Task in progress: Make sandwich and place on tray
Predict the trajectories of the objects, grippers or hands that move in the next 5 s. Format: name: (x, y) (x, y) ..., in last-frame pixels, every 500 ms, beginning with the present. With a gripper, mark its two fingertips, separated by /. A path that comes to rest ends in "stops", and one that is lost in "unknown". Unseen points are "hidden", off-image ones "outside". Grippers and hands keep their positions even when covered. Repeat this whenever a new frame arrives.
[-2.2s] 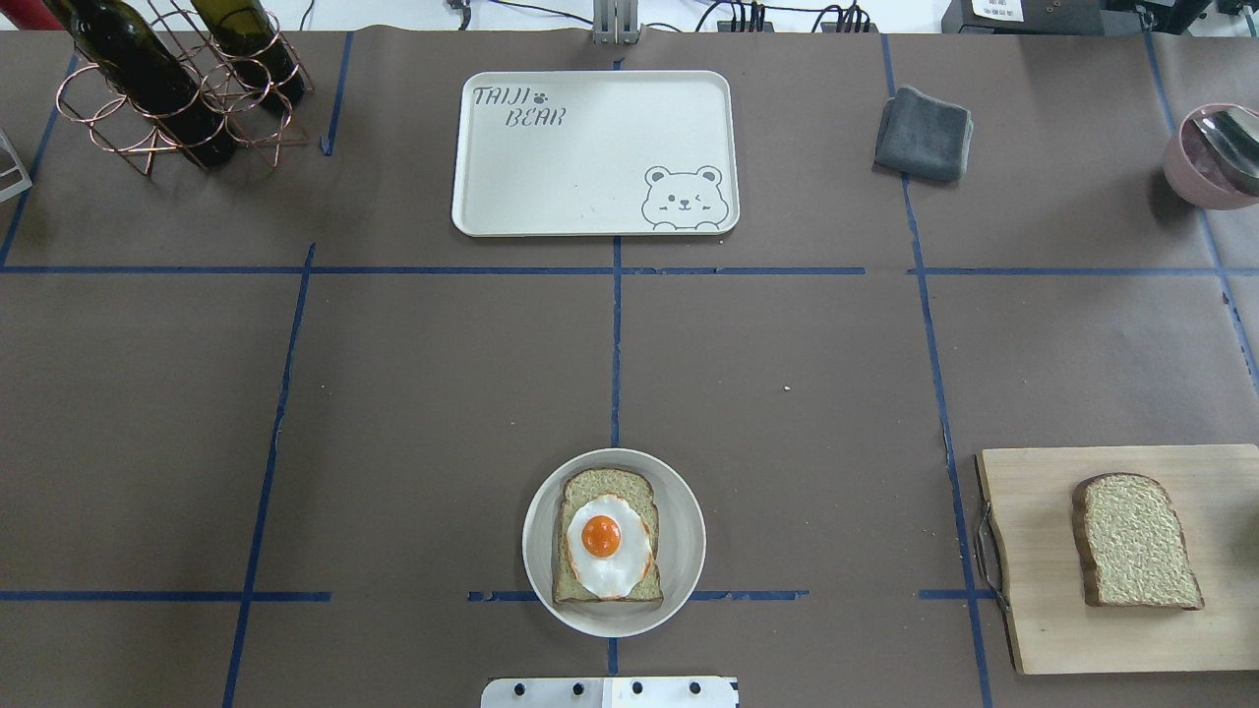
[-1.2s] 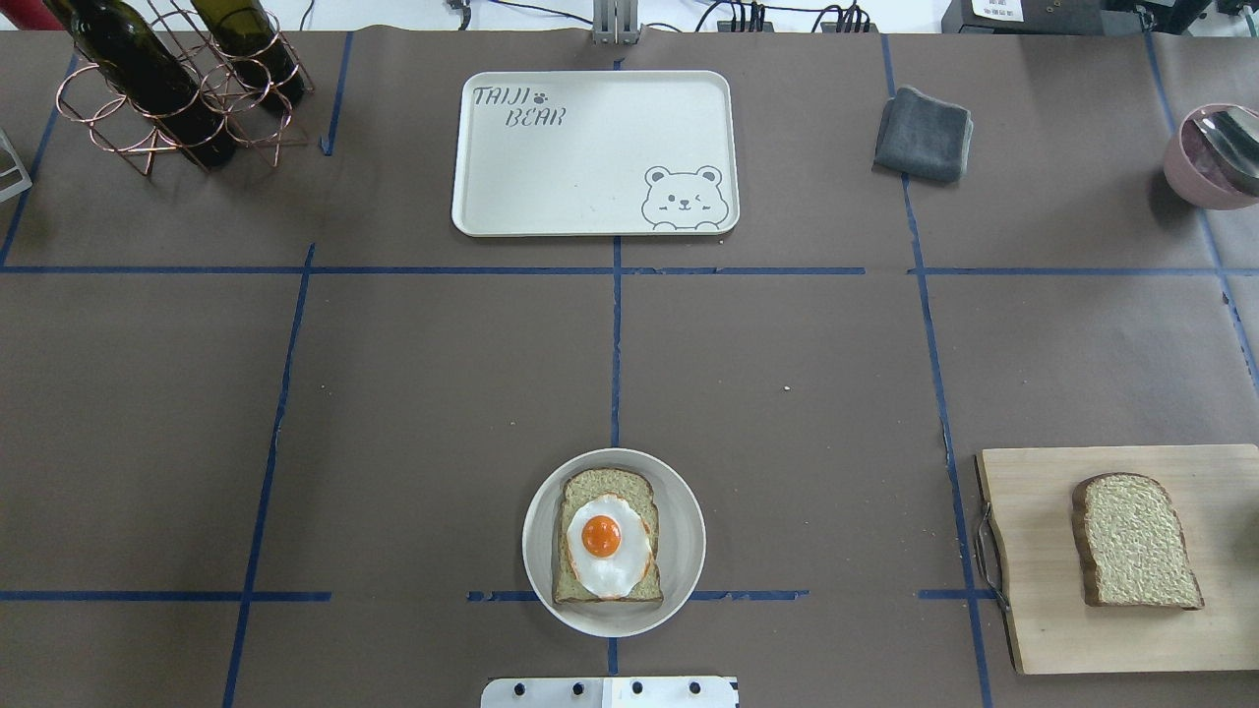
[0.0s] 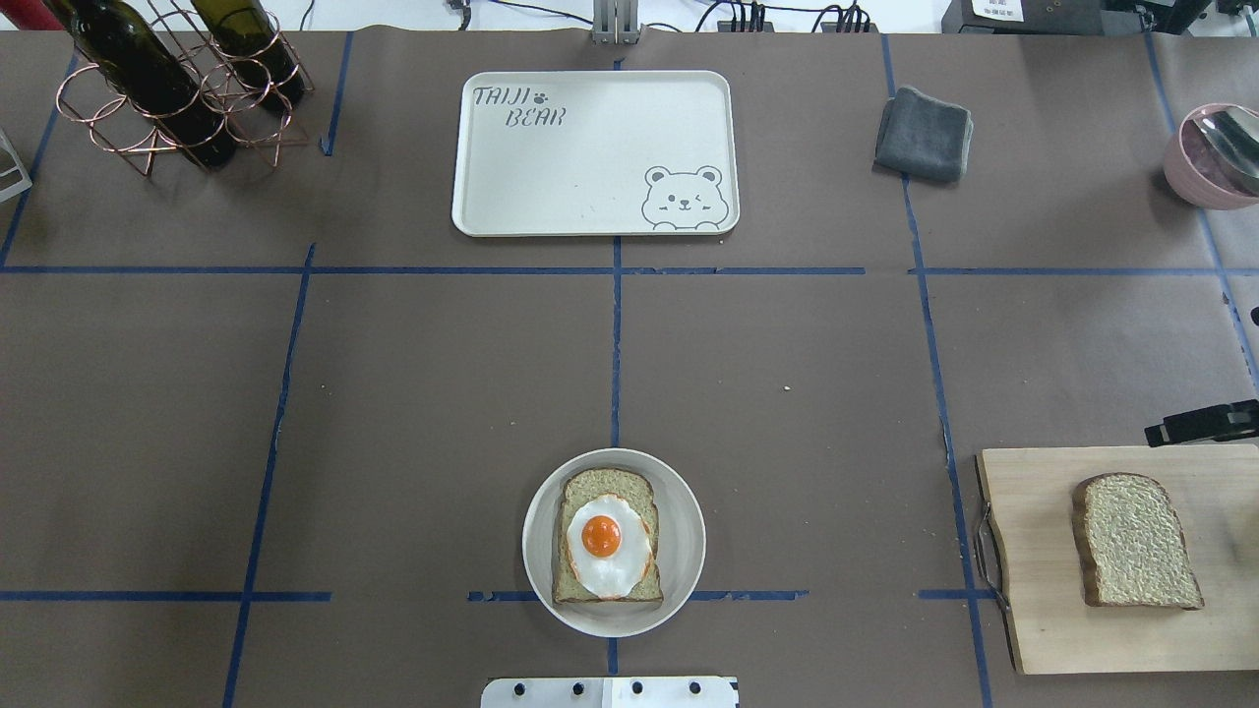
plain bread slice: (1137, 541) (1137, 541) (1137, 541) (1131, 541) (1121, 541) (1103, 539) (1079, 536) (1057, 530) (1003, 506) (895, 475) (779, 500)
robot's right gripper: (1154, 439)/(1217, 433) (1151, 511)/(1209, 512) (1149, 532)/(1189, 536) (1157, 536)/(1176, 539) (1168, 538)/(1168, 538) (1152, 534)/(1152, 534) (1131, 531)/(1132, 531) (1116, 528)/(1117, 529) (1074, 506)/(1074, 506) (944, 460)/(944, 460) (755, 487)/(756, 487)

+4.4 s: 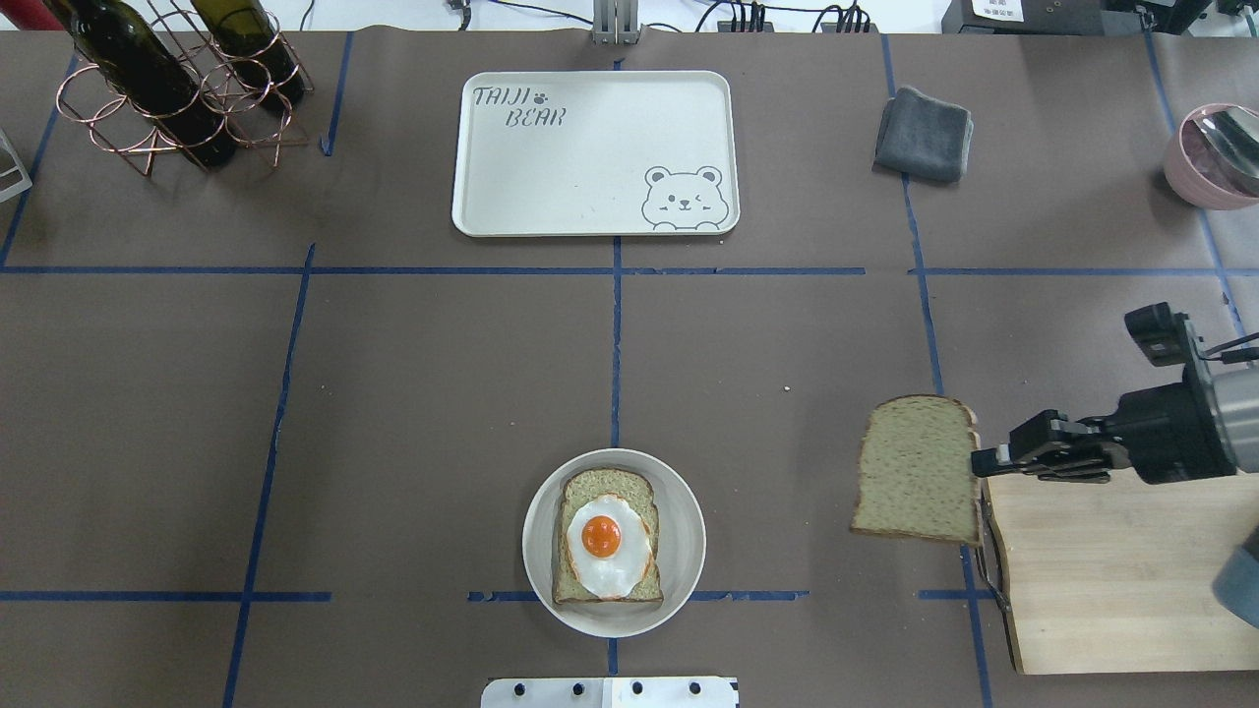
plain bread slice: (919, 470) (802, 495) (685, 520) (598, 538) (600, 535) stops
robot's left gripper: outside outside outside outside outside outside outside (2, 329)/(49, 328) (211, 407)/(266, 395) (346, 468)/(405, 452) (464, 482)/(511, 472)
robot's right gripper: (976, 465)/(976, 466) (791, 474)/(791, 474) (666, 528)/(666, 528) (648, 532)/(648, 532) (649, 527)/(651, 528) (640, 517)/(666, 526) (701, 430)/(751, 455) (847, 355)/(896, 388) (941, 354)/(993, 372) (1016, 347)/(1070, 352) (1080, 324)/(1138, 319)

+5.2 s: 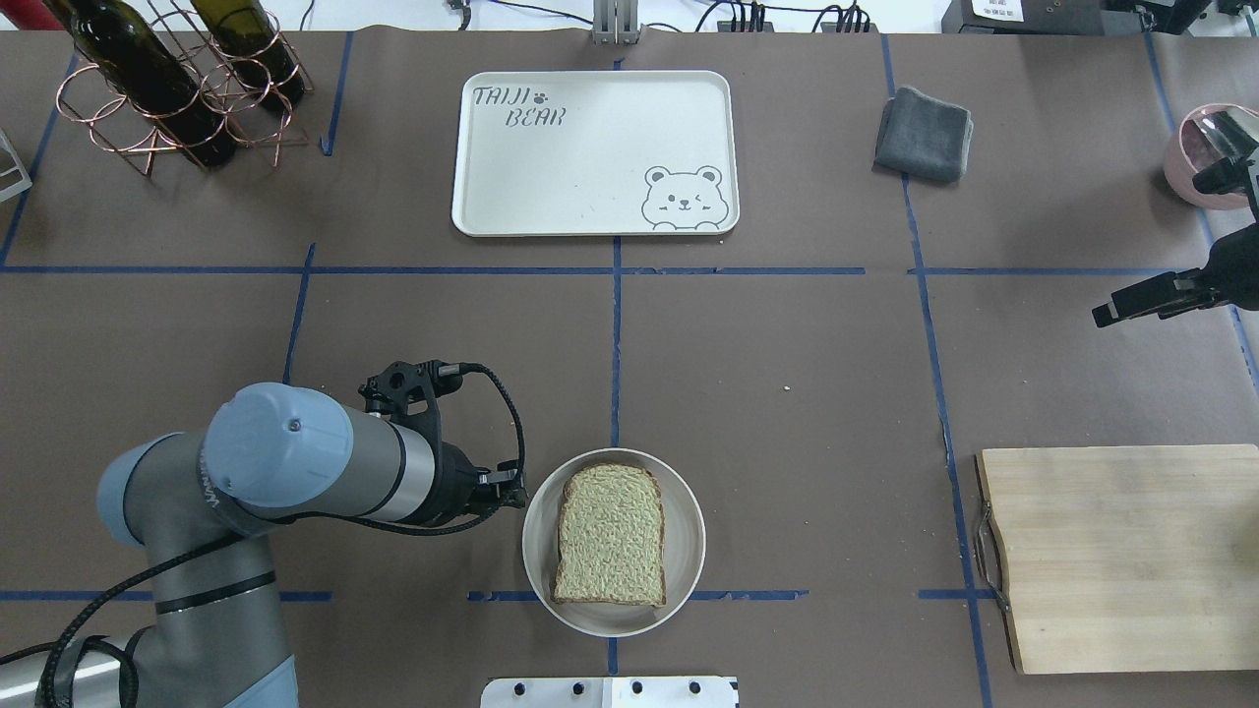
plain bread slice: (610, 535) (610, 535) (610, 535) (610, 535) (624, 537) (669, 502) (699, 402) (686, 245) (633, 159) (614, 136) (617, 136)
round white plate: (614, 543) (614, 543) (614, 543) (614, 543) (626, 543) (666, 512) (691, 414) (674, 257) (623, 172) (606, 148) (608, 149)
bread slice with egg topping: hidden hidden hidden hidden hidden (687, 488) (691, 411) (678, 257) (625, 170) (607, 147) (610, 147)
robot's left gripper: (488, 504)/(525, 496) (507, 549)/(538, 542) (520, 559)/(548, 554) (530, 562)/(553, 557) (546, 561)/(550, 560) (584, 554)/(587, 553) (621, 466)/(624, 465) (622, 303)/(624, 301) (578, 222)/(580, 220) (565, 199)/(567, 196) (557, 206)/(577, 183)

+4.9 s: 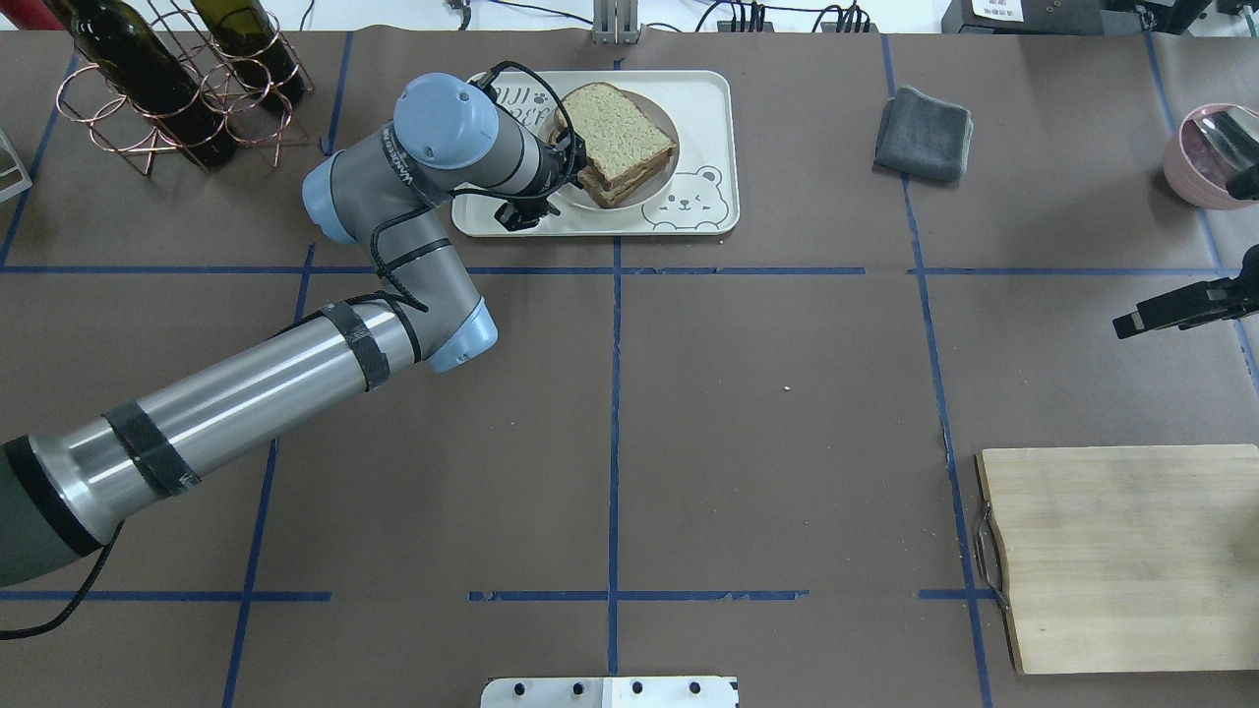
robot's left gripper: (559, 206)/(576, 186) (495, 216)/(516, 197) (286, 245)/(314, 238) outside/(15, 227) outside outside outside outside outside outside outside
robot's right gripper: (1119, 329)/(1176, 321) (1121, 321)/(1180, 315) (1191, 280)/(1257, 277) outside outside outside outside outside outside outside outside

